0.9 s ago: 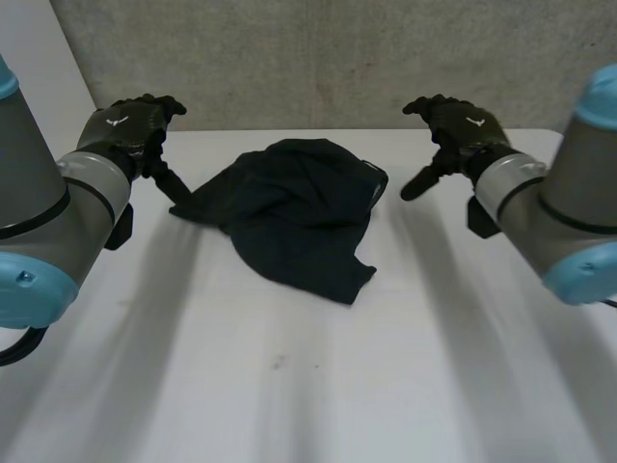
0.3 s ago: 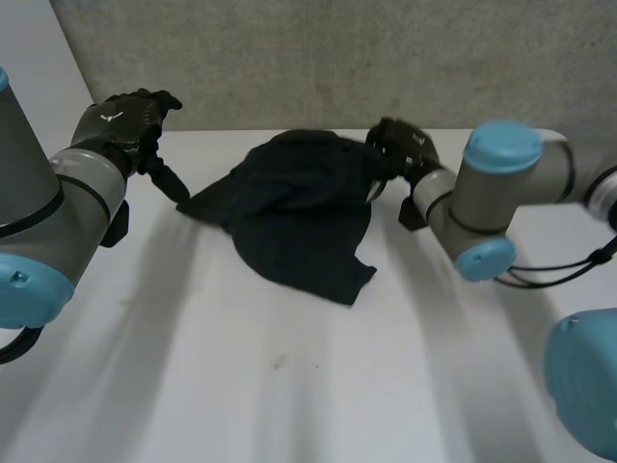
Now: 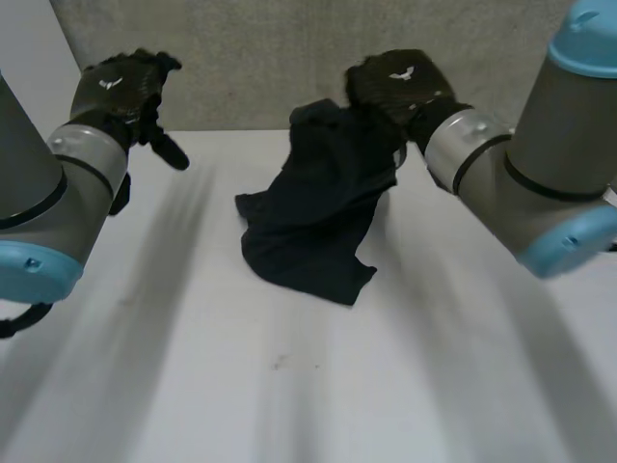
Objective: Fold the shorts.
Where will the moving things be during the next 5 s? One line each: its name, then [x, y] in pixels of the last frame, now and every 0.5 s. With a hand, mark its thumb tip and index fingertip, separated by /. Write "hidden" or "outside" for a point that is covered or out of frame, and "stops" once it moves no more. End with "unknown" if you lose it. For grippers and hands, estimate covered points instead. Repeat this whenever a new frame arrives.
dark shorts: [317, 204] [325, 241] [325, 241] [315, 243] [304, 244] [294, 246] [287, 278] [287, 289] stops
left robot hand: [183, 165]/[179, 66] [258, 227]/[291, 148] [219, 231]/[245, 157] [195, 167]/[214, 110] [171, 104]/[183, 62] [147, 41]/[151, 14] [221, 136]/[230, 66] [217, 271]/[229, 194] [214, 405]/[231, 318] [210, 435]/[225, 371] [214, 426]/[229, 366]
right robot hand: [362, 121]/[351, 96] [325, 198]/[311, 174] [329, 196]/[315, 172] [364, 147]/[352, 122] [400, 97]/[389, 71] [436, 48]/[426, 21] [397, 159]/[384, 80] [432, 279]/[399, 207] [443, 339]/[408, 287] [433, 314]/[416, 281] [440, 312]/[421, 278]

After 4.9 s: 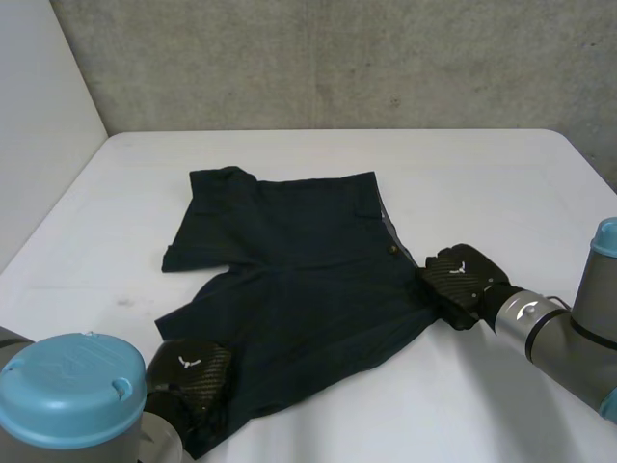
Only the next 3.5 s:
dark shorts: [288, 293] [288, 294] [304, 316] [312, 316] [319, 245] [316, 250] [319, 255] [329, 254]
left robot hand: [214, 424]/[228, 365] [216, 431]/[233, 370] [205, 434]/[219, 383] [191, 388]/[208, 340] [241, 183]/[252, 150] [232, 205]/[246, 155] [226, 231]/[243, 164] [220, 233]/[232, 148]
right robot hand: [441, 312]/[421, 278] [439, 313]/[420, 281] [461, 340]/[442, 308] [474, 341]/[452, 311] [413, 195]/[398, 167] [422, 237]/[405, 196] [440, 262]/[432, 222] [367, 245]/[357, 215]

